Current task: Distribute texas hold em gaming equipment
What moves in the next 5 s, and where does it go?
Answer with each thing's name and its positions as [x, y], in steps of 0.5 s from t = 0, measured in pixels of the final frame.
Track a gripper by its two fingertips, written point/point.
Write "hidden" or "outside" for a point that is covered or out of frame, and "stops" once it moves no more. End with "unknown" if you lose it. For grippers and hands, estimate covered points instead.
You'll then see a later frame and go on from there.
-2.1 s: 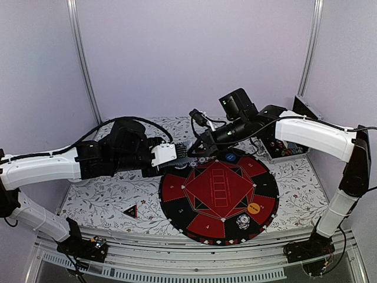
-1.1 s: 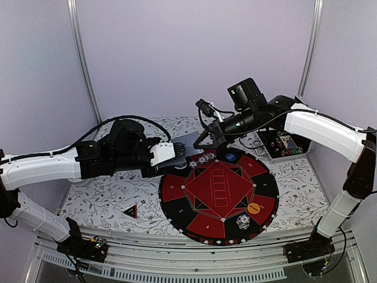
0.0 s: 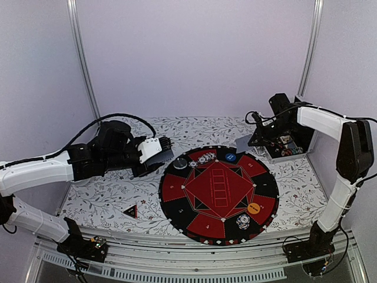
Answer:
blue-backed playing card: [246, 144] [241, 142] [238, 146] [238, 176] [243, 195] [256, 197] [267, 199] stops
robot's right gripper: [250, 144]/[250, 145] [250, 143]/[250, 144] [240, 143]/[240, 143] [249, 170]/[250, 170] [245, 195]/[246, 195] [267, 191]/[267, 192] [273, 192]/[283, 200] [230, 139]/[246, 145] [172, 153]/[181, 154] [168, 151]/[175, 151] [171, 151]/[173, 150]

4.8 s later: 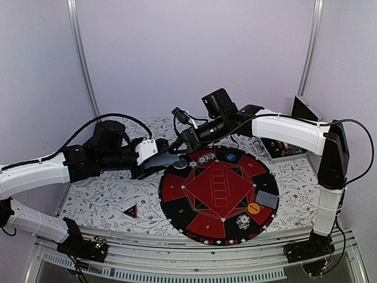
blue-backed playing card: [163, 157] [165, 156] [166, 154] [173, 147] [190, 133] [236, 120] [250, 151] [247, 158] [243, 159] stops
robot's right gripper: [171, 151]/[175, 151] [172, 151]/[172, 151] [175, 148]/[175, 148] [175, 145]/[176, 145] [184, 135]/[185, 135] [240, 116]/[240, 116] [254, 150]/[254, 150] [250, 152]/[250, 152] [249, 157]/[251, 150] [238, 125]/[247, 104] [190, 111]/[202, 101]

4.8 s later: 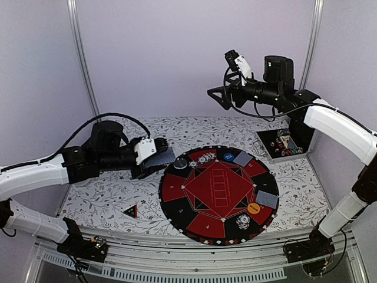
blue-backed playing card: [160, 157] [158, 154] [158, 157] [162, 155] [163, 153] [165, 151] [167, 149] [172, 142] [203, 139] [259, 168] [264, 189]
robot's right gripper: [208, 94]/[224, 80] [172, 142]/[181, 138] [163, 153]/[172, 151] [167, 147]/[171, 146] [170, 145]/[171, 145] [173, 148]/[174, 148] [176, 146]/[176, 146] [177, 144]/[178, 144] [191, 126]/[191, 126] [266, 175]/[267, 176] [272, 189]/[272, 190]

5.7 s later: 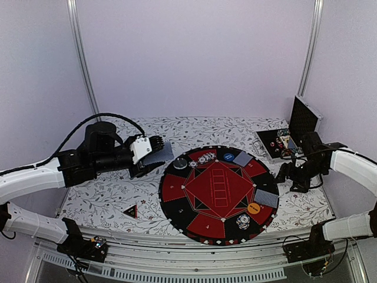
deck of blue-backed playing cards: [157, 154] [157, 154] [156, 158] [156, 157] [156, 156] [157, 154] [158, 151] [159, 147] [159, 142] [158, 141] [158, 147]
robot's left gripper: [158, 144]/[164, 163] [159, 145]/[164, 164] [158, 146]/[164, 165] [158, 145]/[164, 164] [158, 144]/[164, 163] [158, 143]/[164, 162] [158, 142]/[164, 160] [159, 140]/[166, 159] [158, 136]/[167, 153] [158, 133]/[167, 149] [160, 138]/[169, 154]
robot's right gripper: [275, 181]/[291, 189] [207, 133]/[220, 134] [166, 151]/[173, 151] [167, 153]/[172, 153] [167, 147]/[168, 147] [171, 144]/[171, 144] [177, 134]/[177, 134] [173, 132]/[173, 132] [170, 129]/[170, 129] [167, 134]/[170, 135] [167, 130]/[176, 132]

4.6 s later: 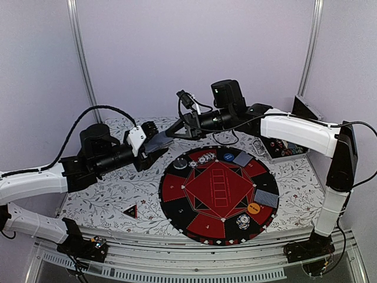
deck of blue-backed playing cards: [158, 141] [158, 148] [156, 156] [147, 166] [144, 169] [144, 169] [145, 170] [146, 171] [147, 171] stops
robot's left gripper: [158, 133]/[168, 149] [159, 140]/[167, 157] [161, 145]/[164, 153] [165, 150]/[167, 153] [142, 155]/[162, 164] [129, 156]/[146, 158] [132, 162]/[150, 166] [135, 166]/[153, 171] [141, 167]/[149, 170] [142, 171]/[143, 171] [132, 163]/[143, 166]
robot's right gripper: [166, 134]/[170, 136] [168, 133]/[179, 135] [161, 145]/[169, 150] [178, 136]/[188, 140] [198, 139]/[212, 138] [202, 151]/[216, 147] [202, 153]/[216, 149] [202, 154]/[215, 149] [202, 154]/[215, 149] [199, 154]/[212, 151] [198, 156]/[211, 153]

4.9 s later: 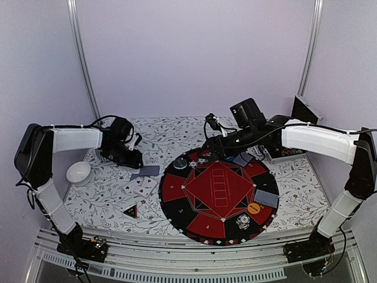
deck of blue-backed playing cards: [150, 170] [149, 171] [149, 171] [148, 171] [146, 171] [144, 169] [143, 166] [149, 166] [167, 173] [176, 176] [175, 175]
robot's left gripper: [132, 165]/[143, 167] [151, 150]/[160, 164] [150, 158]/[160, 173] [148, 163]/[159, 177] [141, 165]/[155, 176] [144, 168]/[151, 173] [146, 159]/[146, 159] [162, 176]/[162, 176] [178, 182]/[178, 182] stops
robot's right gripper: [198, 156]/[211, 153] [199, 160]/[211, 157] [200, 164]/[212, 160] [201, 164]/[213, 160] [201, 163]/[214, 160] [201, 163]/[213, 160] [201, 163]/[213, 160] [206, 153]/[217, 153] [193, 160]/[200, 162] [185, 163]/[190, 166] [177, 174]/[180, 175]

